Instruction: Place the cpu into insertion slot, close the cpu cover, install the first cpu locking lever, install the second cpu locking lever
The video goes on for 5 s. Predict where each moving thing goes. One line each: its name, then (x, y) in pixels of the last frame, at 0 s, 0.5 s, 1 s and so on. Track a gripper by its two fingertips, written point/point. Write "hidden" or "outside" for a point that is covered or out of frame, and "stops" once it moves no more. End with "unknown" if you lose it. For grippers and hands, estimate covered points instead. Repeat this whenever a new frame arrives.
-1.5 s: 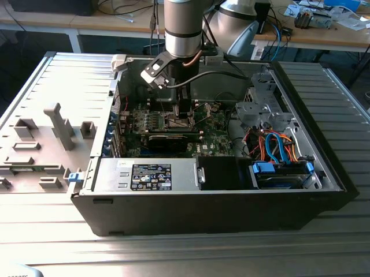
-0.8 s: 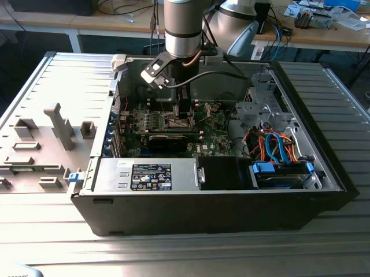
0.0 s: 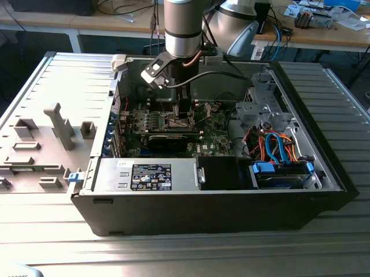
gripper: (183, 117)/(181, 106) (182, 117)/(181, 106) (182, 117)/(181, 106) (182, 117)/(181, 106) (182, 118)/(180, 107) (180, 120)/(179, 110) (179, 122)/(178, 111) (178, 124)/(177, 113) stops

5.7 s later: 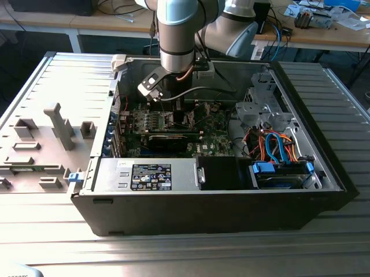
gripper: (178, 126)/(176, 116) (178, 126)/(176, 116) (178, 127)/(176, 114) (178, 127)/(177, 113) (178, 125)/(177, 111) (178, 126)/(177, 112) (178, 124)/(177, 110) (179, 122)/(177, 113) (178, 118)/(178, 116) (178, 114)/(178, 114) (179, 113)/(179, 113)

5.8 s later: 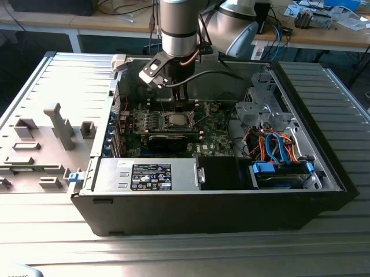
gripper: (179, 111)/(179, 110) (179, 109)/(179, 108) (179, 107)/(179, 106) (179, 103)/(179, 103) (180, 99)/(179, 99) (180, 99)/(180, 99) (180, 99)/(180, 99) (181, 100)/(181, 100) (185, 100)/(185, 100) (192, 101)/(192, 100) (197, 101)/(197, 101)

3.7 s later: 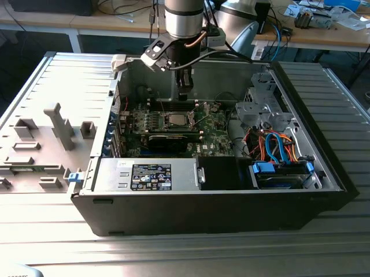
gripper: (182, 100)/(182, 100) (188, 100)/(188, 100) (194, 101)/(194, 101) (199, 101)/(199, 101) (204, 101)/(204, 101) (210, 101)/(210, 101) (213, 102)/(213, 102) (215, 102)/(215, 102) stops

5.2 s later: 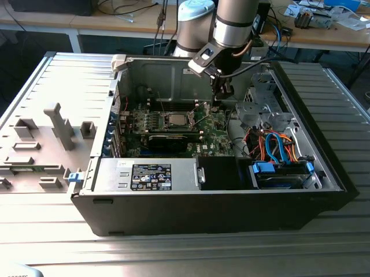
metal CPU socket cover: (200, 113) (200, 113) (200, 113) (200, 113) (200, 113) (199, 113) (198, 112) (196, 111) (194, 111) (192, 110) (189, 111)
gripper: (215, 105)/(215, 105) (215, 106)/(215, 105) (215, 106)/(215, 106) (216, 107)/(216, 107) (216, 109)/(216, 109) (215, 110)/(215, 110) (210, 110)/(210, 109) (205, 110)/(205, 109) (202, 109)/(202, 109) (199, 109)/(199, 109) (196, 109)/(196, 109)

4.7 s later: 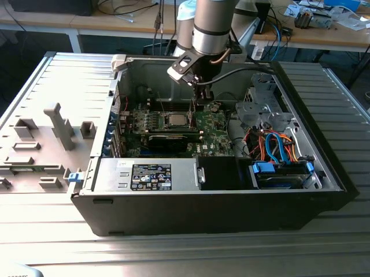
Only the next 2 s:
metal CPU socket cover: (191, 110) (188, 112) (185, 114) (182, 116) (179, 118)
gripper: (198, 109)/(198, 109) (195, 109)/(195, 109) (192, 109)/(192, 109) (189, 109)/(189, 109) (188, 109)/(188, 109)

